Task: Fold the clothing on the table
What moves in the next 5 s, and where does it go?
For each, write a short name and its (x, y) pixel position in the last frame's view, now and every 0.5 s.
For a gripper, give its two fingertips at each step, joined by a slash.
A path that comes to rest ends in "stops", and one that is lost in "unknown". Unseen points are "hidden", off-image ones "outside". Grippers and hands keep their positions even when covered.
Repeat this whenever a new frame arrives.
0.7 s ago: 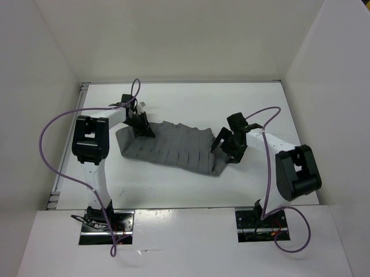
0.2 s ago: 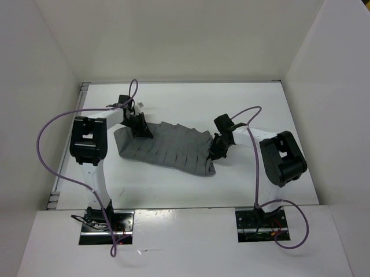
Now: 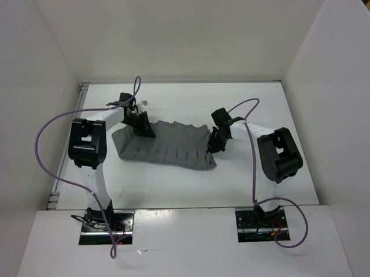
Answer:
gray pleated skirt: (165, 144) (170, 143) (175, 141) (188, 136) (192, 134) (191, 132) (188, 131) (183, 130) (180, 130) stops
robot's left gripper: (155, 137)/(155, 137) (172, 144)/(172, 144) (179, 155)/(179, 155) (203, 154)/(204, 154) (155, 120)/(158, 119) (155, 129)/(158, 128) (164, 132)/(167, 131) (160, 134)/(163, 133) (154, 106)/(156, 105) (174, 126)/(175, 126) (154, 141)/(155, 141)
robot's right gripper: (208, 152)/(208, 152) (211, 142)/(211, 142) (212, 141)/(212, 141) (221, 134)/(221, 134) (222, 131)/(222, 131) (215, 125)/(215, 125) (187, 121)/(187, 121) (166, 119)/(171, 121) (180, 97)/(185, 99) (198, 106)/(204, 109) (198, 108)/(204, 111)

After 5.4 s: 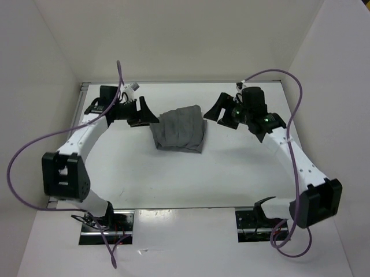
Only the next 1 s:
robot's left gripper: (151, 124)/(159, 122) (157, 151)/(166, 149) (153, 146)/(165, 144)
robot's right gripper: (205, 116)/(217, 121) (219, 122)/(232, 128) (223, 127)/(235, 134)

